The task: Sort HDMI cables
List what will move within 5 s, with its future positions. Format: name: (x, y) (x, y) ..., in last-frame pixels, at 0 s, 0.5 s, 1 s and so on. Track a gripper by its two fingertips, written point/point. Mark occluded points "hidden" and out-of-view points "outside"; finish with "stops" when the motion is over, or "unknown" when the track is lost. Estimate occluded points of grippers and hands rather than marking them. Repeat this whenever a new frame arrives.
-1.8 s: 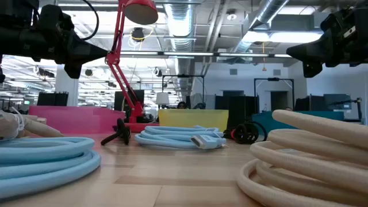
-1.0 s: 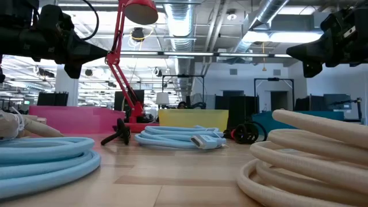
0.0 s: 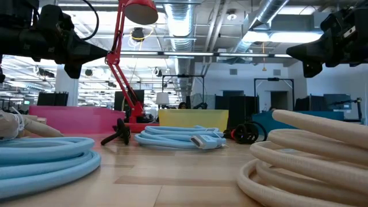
robot's left gripper: (107, 54)/(107, 54) (107, 54)/(107, 54) (107, 54)/(107, 54) (107, 53)/(107, 53) (107, 52)/(107, 52) (107, 46)/(107, 46) (109, 32)/(109, 32) (121, 41)/(121, 41) (119, 35)/(119, 35) stops
robot's right gripper: (288, 52)/(288, 52) (288, 52)/(288, 52) (288, 52)/(288, 52) (288, 51)/(288, 51) (288, 49)/(288, 49) (287, 46)/(287, 46) (286, 38)/(286, 38) (280, 63)/(280, 63) (269, 55)/(269, 55) (259, 89)/(259, 89) (245, 118)/(253, 122)

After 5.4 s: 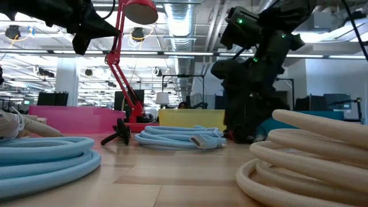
black cable with red band: (245, 133) (241, 128) (241, 118) (258, 101) (275, 83) (286, 87) (290, 98) hidden hidden hidden hidden
robot's right gripper: (225, 126)/(242, 135) (235, 142)/(242, 145) (236, 119)/(237, 120) (232, 64)/(232, 64) (268, 76)/(268, 76) (278, 87)/(278, 87) (287, 112)/(287, 112) (286, 128)/(286, 128) (283, 129)/(290, 127) (271, 96)/(275, 97) (276, 43)/(277, 48)

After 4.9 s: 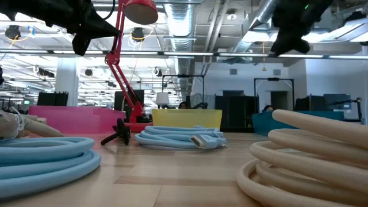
coiled beige cable: hidden hidden hidden hidden hidden hidden hidden hidden hidden (338, 120) (294, 59)
robot's right gripper: (271, 52)/(273, 56) (290, 16)/(288, 24) (282, 13)/(281, 22) outside/(294, 9) (343, 19)/(341, 29) (363, 51)/(362, 57) outside/(366, 91) (366, 127)/(352, 120) outside (351, 135)/(351, 134) (284, 72)/(285, 72)

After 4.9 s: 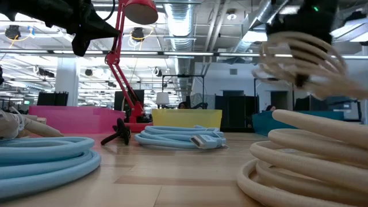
coiled beige cable: (307, 66) (243, 31) (208, 45) (192, 86) (183, 107) (182, 111) hidden hidden hidden hidden hidden
robot's left gripper: (118, 35)/(118, 34) (118, 35)/(118, 34) (118, 35)/(118, 34) (118, 35)/(118, 34) (118, 35)/(118, 34) (118, 35)/(118, 34) (118, 35)/(118, 34) (118, 35)/(118, 34) (119, 33)/(119, 32) (125, 36)/(125, 35) (144, 29)/(144, 28)
robot's right gripper: (298, 85)/(298, 86) (242, 41)/(242, 41) (201, 55)/(202, 55) (193, 97)/(194, 97) (193, 115)/(193, 115) (190, 116)/(194, 115) (183, 83)/(187, 83) (215, 27)/(215, 30) outside outside (286, 29)/(286, 29)

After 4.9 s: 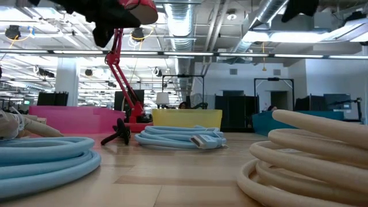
coiled light blue cable: (181, 137) (181, 137) (181, 137) (181, 137) (184, 127) (192, 99) (200, 72) (149, 37) (103, 63) (93, 76) (86, 84)
robot's left gripper: (140, 25)/(140, 25) (156, 39)/(156, 39) (157, 79)/(157, 78) (155, 105)/(162, 97) (156, 135)/(166, 129) (167, 138)/(170, 136) (181, 77)/(182, 76) (135, 38)/(136, 37) (95, 53)/(95, 53) (82, 60)/(83, 60) (83, 82)/(84, 83)
robot's right gripper: (283, 22)/(283, 22) (291, 53)/(291, 53) (291, 63)/(291, 63) (291, 63)/(291, 63) (291, 63)/(291, 63) (291, 63)/(291, 63) (291, 63)/(291, 63) (291, 63)/(291, 63) (292, 64)/(292, 64) (295, 65)/(295, 65) (297, 65)/(297, 65)

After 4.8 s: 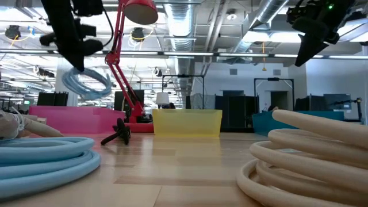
robot's left gripper: (81, 71)/(82, 71) (79, 92)/(79, 92) (73, 107)/(73, 107) (72, 106)/(77, 107) (100, 95)/(100, 95) (111, 79)/(111, 79) (120, 50)/(120, 50) (120, 50)/(120, 50) (81, 50)/(81, 50) (14, 89)/(14, 89) (12, 94)/(17, 94)
robot's right gripper: (297, 65)/(297, 65) (297, 65)/(297, 65) (297, 65)/(297, 65) (297, 65)/(297, 65) (296, 65)/(296, 65) (296, 65)/(296, 65) (295, 65)/(295, 65) (282, 57)/(282, 57) stops

